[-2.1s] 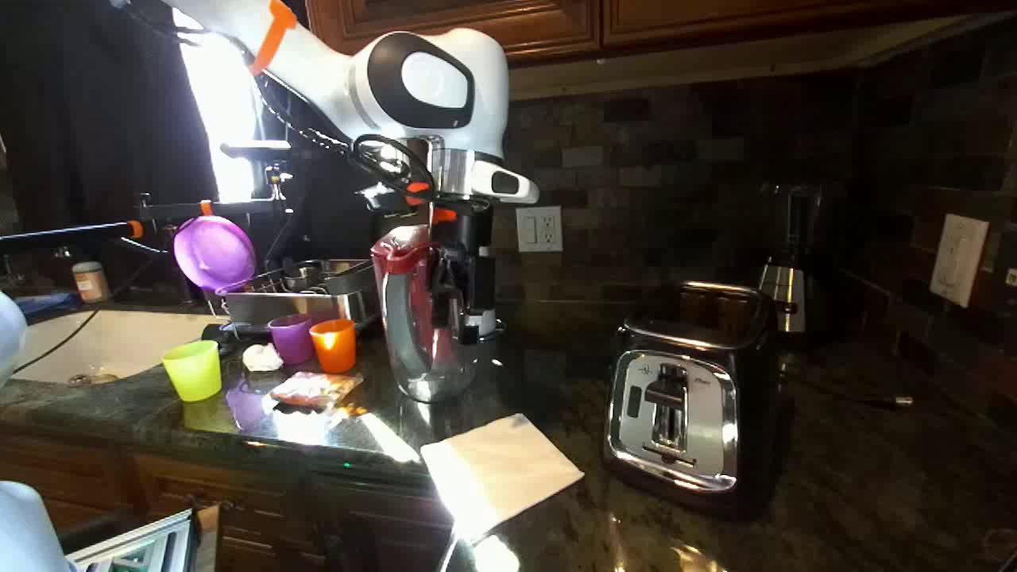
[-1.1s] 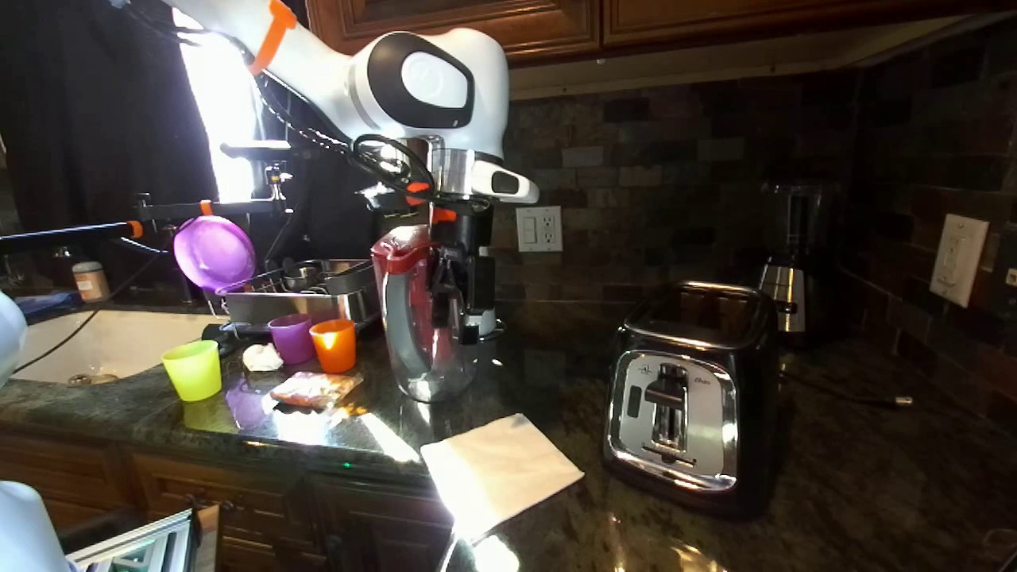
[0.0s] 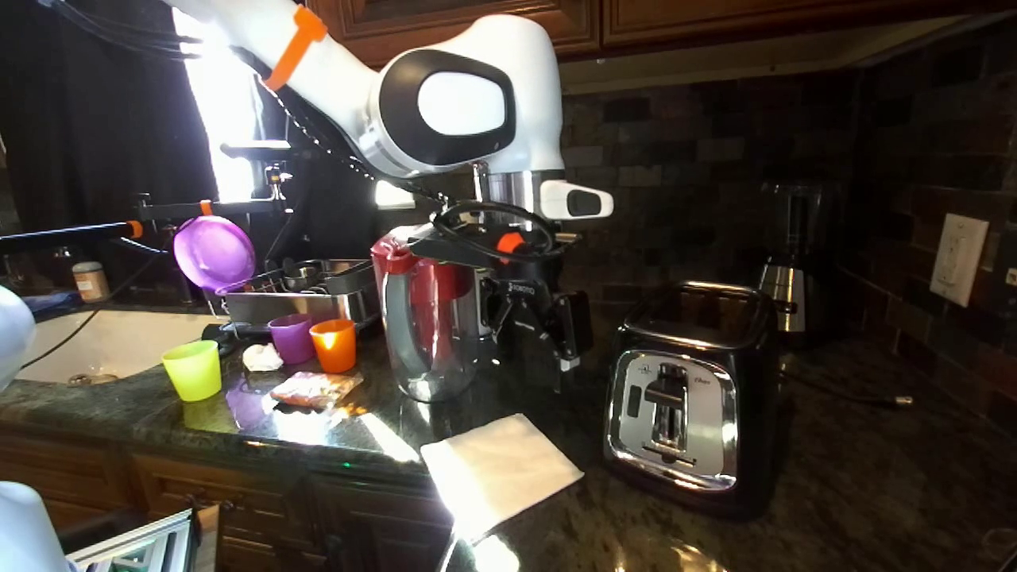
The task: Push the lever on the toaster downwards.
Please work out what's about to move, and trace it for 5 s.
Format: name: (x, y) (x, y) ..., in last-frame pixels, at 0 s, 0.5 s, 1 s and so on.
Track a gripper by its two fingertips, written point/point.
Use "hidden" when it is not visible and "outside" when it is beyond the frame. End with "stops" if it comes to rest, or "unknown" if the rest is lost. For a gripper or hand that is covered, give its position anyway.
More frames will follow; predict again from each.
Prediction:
gripper: (564, 389)/(511, 366) (599, 425)/(532, 399) (608, 442)/(536, 413) (623, 445)/(545, 420) (642, 475)/(556, 448) (655, 488)/(568, 457) (667, 486)/(581, 456) (682, 483)/(599, 453) (688, 484)/(617, 457) (688, 481)/(624, 458) (680, 480)/(633, 463)

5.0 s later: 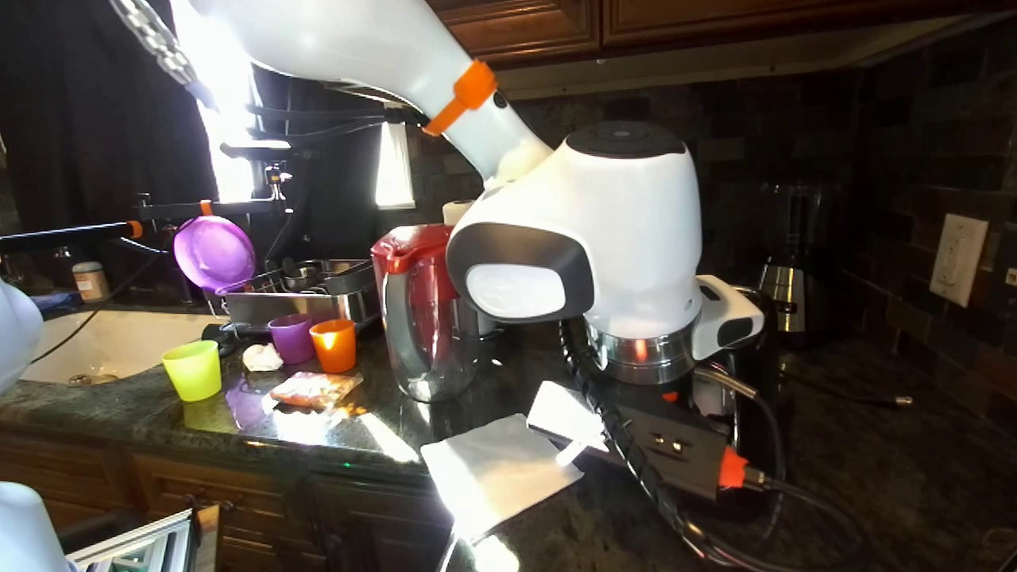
gripper: (680, 480)/(633, 463) (676, 479)/(643, 467) (673, 477)/(652, 470) (671, 476)/(656, 471) (672, 477)/(658, 472) (690, 470)/(676, 466) (699, 464)/(685, 460) (695, 475)/(681, 471) (689, 478)/(675, 474) (677, 474)/(663, 471) (665, 470)/(652, 466)

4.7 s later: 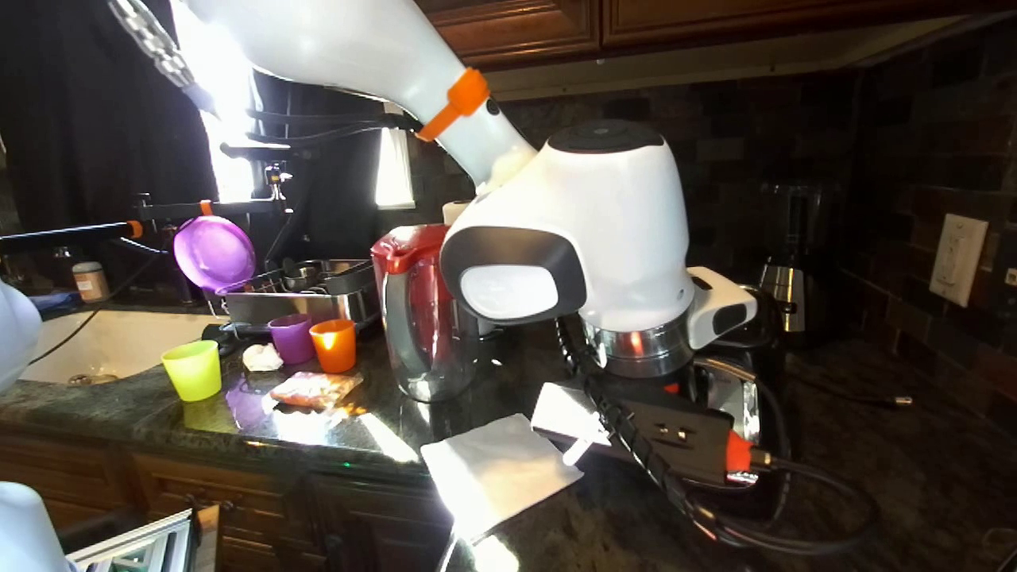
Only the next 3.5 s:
gripper: (672, 473)/(659, 470) (665, 470)/(651, 466) (668, 466)/(636, 457) (691, 456)/(615, 433) (706, 461)/(626, 430) (706, 452)/(626, 419) (693, 433)/(612, 403) (662, 415)/(585, 383)

